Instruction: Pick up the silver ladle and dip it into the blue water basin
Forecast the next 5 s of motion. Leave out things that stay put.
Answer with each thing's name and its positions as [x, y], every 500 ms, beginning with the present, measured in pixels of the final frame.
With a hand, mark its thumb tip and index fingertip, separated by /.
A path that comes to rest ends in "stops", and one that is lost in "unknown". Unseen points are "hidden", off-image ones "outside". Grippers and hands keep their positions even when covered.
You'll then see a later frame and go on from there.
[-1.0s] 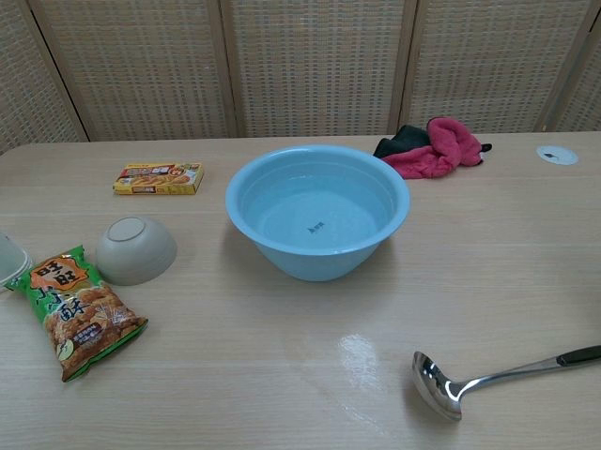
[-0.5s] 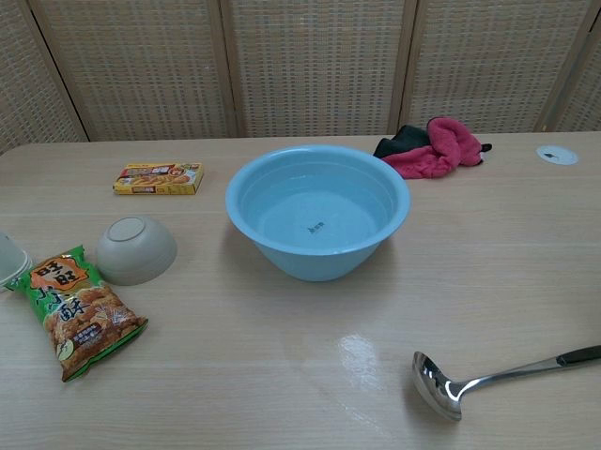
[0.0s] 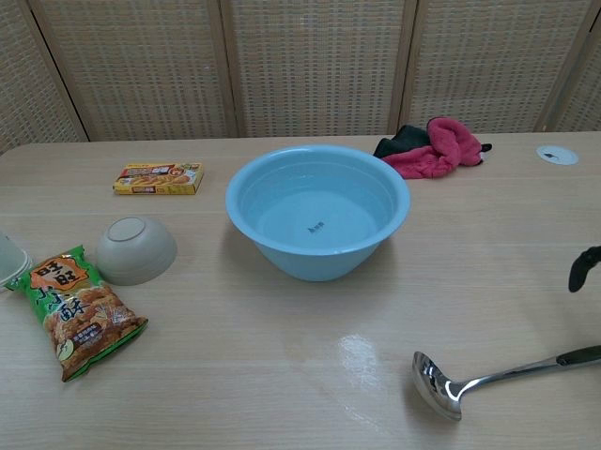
silver ladle with black handle: [512, 375] [512, 375] [513, 377] [512, 377] [509, 373] [502, 342] [489, 272] [447, 166] [369, 158] [362, 161] [373, 172]
five-fingered robot hand: [599, 323]/[573, 290] [588, 373]/[550, 345] [588, 374]/[562, 354] [582, 371]/[566, 356] [582, 360]/[567, 344] [588, 322]/[571, 306] [583, 257]/[566, 240] [535, 149]/[520, 135] [444, 132]/[433, 123] [416, 141]/[408, 125] [423, 141]/[414, 126]

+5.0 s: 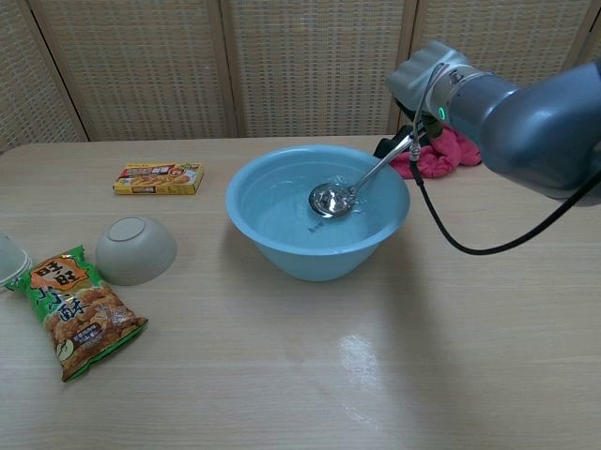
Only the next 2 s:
silver ladle with black handle: [373, 172] [373, 188] [378, 197] [388, 177] [396, 153]
five-fingered robot hand: [423, 141]/[414, 126] [433, 162]/[420, 150] [442, 178]/[430, 167] [448, 153]/[438, 141] [455, 127]/[446, 113]

